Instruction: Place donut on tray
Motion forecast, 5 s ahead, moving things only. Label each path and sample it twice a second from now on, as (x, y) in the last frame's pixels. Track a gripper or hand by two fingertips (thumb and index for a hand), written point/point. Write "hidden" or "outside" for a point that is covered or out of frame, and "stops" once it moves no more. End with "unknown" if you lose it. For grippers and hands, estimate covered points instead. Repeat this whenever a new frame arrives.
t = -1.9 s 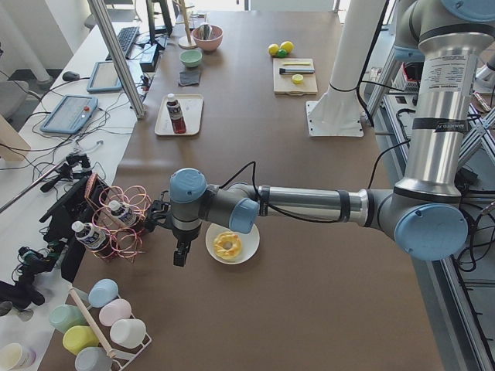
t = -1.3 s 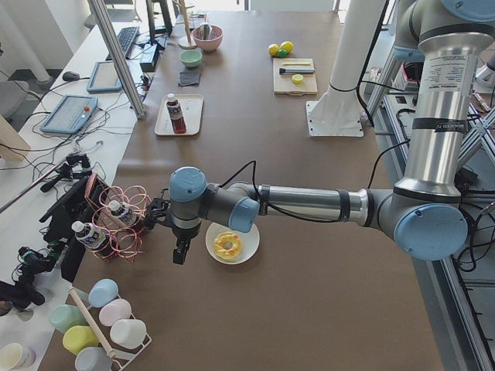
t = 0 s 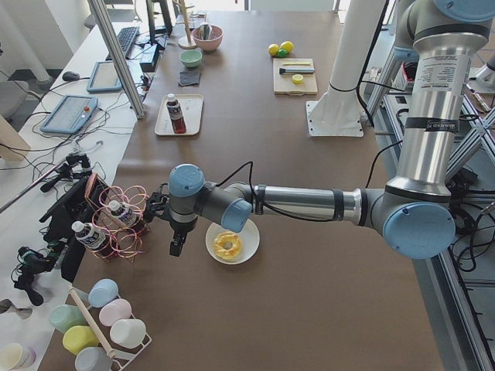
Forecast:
yellow glazed donut: (227, 245) (227, 245) (227, 245) (227, 245) (227, 245) (227, 245) (228, 243) (232, 229) (236, 214) (238, 206) hidden
round white plate: (232, 240) (232, 240) (232, 240) (232, 240) (232, 240) (232, 240) (232, 238) (234, 226) (236, 214) (234, 192) (227, 160)
metal muddler with black tip: (15, 309) (15, 309) (15, 309) (15, 310) (29, 328) (34, 335) (34, 335) (34, 335) (34, 335) (26, 341) (13, 353)
human hand: outside (10, 222)/(19, 223) (10, 255)/(18, 260) (10, 290)/(17, 300) (25, 315)/(32, 324) outside outside outside outside (15, 333)/(27, 328) outside
robot's left gripper: (178, 253)/(187, 228) (183, 254)/(193, 229) (195, 261)/(203, 236) (223, 269)/(229, 244) (232, 277)/(238, 253) (235, 279)/(241, 259) (236, 276)/(240, 262) (236, 267)/(237, 262) (234, 249)/(235, 248) (230, 218)/(230, 217) (224, 183)/(224, 182)

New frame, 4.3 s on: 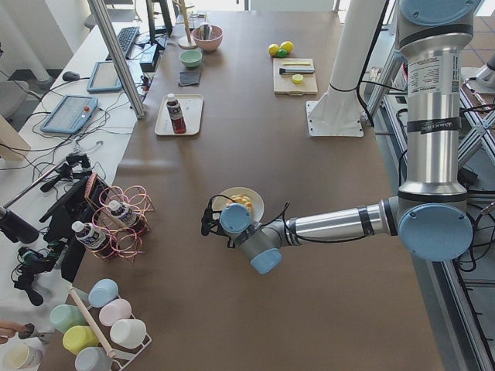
yellow glazed donut: (238, 206) hidden hidden hidden (226, 117) (234, 99) (242, 81) (242, 78) stops
round white plate: (237, 208) (230, 174) (227, 151) (225, 133) (226, 116) (234, 99) (243, 82) (243, 78) stops
metal muddler with black tip: (34, 335) (18, 349) (13, 354) stops
robot's left gripper: (233, 233)/(233, 232) (226, 198)/(226, 197) (222, 172)/(222, 171) (226, 152)/(226, 151) (233, 124)/(233, 124) (245, 100)/(244, 100) (249, 94)/(249, 93) (250, 90)/(249, 90) (249, 87)/(249, 86) (247, 91)/(247, 90) (247, 91)/(247, 90)
robot's right gripper: (237, 5)/outside (234, 2)/outside (230, 11)/(230, 6) (227, 23)/(227, 19) (228, 36)/(229, 34) (229, 48)/(229, 46) (231, 52)/(232, 51) (238, 58)/(238, 56) (243, 64)/(243, 62) stops

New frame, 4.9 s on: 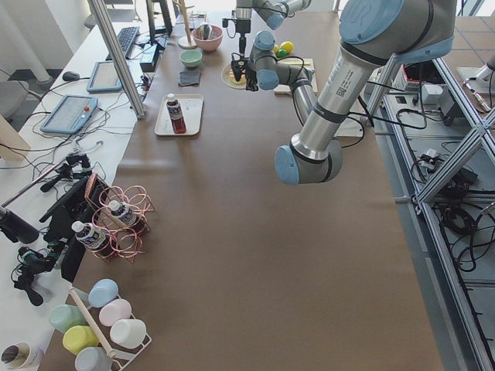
yellow glazed donut: (239, 76) (239, 75) (239, 75) (239, 74) (239, 73) (238, 73) (232, 74) (218, 77) (200, 81) (188, 91) (178, 101)
round white plate: (241, 75) (241, 74) (241, 74) (240, 73) (240, 73) (240, 72) (234, 73) (220, 76) (201, 81) (188, 91) (178, 101)
robot's left gripper: (247, 91)/(247, 90) (247, 90)/(247, 89) (247, 89)/(247, 89) (247, 88)/(247, 88) (247, 89)/(247, 88) (249, 93)/(246, 81) (246, 95)/(243, 78) (239, 100)/(236, 83) (236, 102)/(233, 85) (233, 107)/(230, 90) (230, 110)/(228, 93)
robot's right gripper: (241, 62)/(241, 60) (240, 63)/(241, 61) (240, 63)/(240, 62) (241, 64)/(241, 63) (240, 62)/(241, 62) (240, 62)/(240, 62) (236, 62)/(236, 62) (227, 66)/(227, 65) (205, 73)/(205, 73) (189, 80)/(190, 80) (186, 93)/(186, 93)

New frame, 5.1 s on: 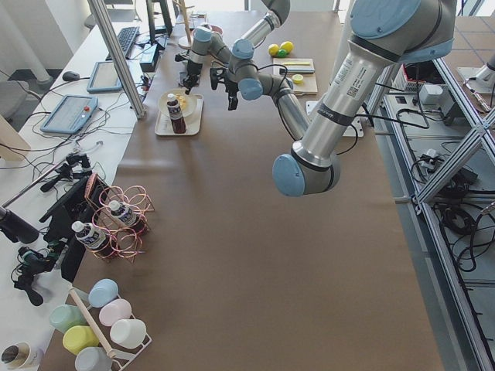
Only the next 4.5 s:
robot's left gripper: (230, 110)/(227, 94) (228, 111)/(226, 95) (228, 112)/(226, 95) (224, 113)/(223, 97) (218, 135)/(218, 119) (199, 182)/(205, 167) (188, 231)/(197, 211) (185, 246)/(195, 222) (195, 258)/(201, 231) (198, 262)/(203, 235)
robot's right gripper: (186, 93)/(186, 93) (185, 96)/(186, 95) (182, 94)/(188, 91) (185, 75)/(191, 69) (208, 50)/(211, 42) (232, 26)/(232, 16) (238, 9)/outside (240, 3)/outside (240, 5)/outside (242, 7)/(243, 1)

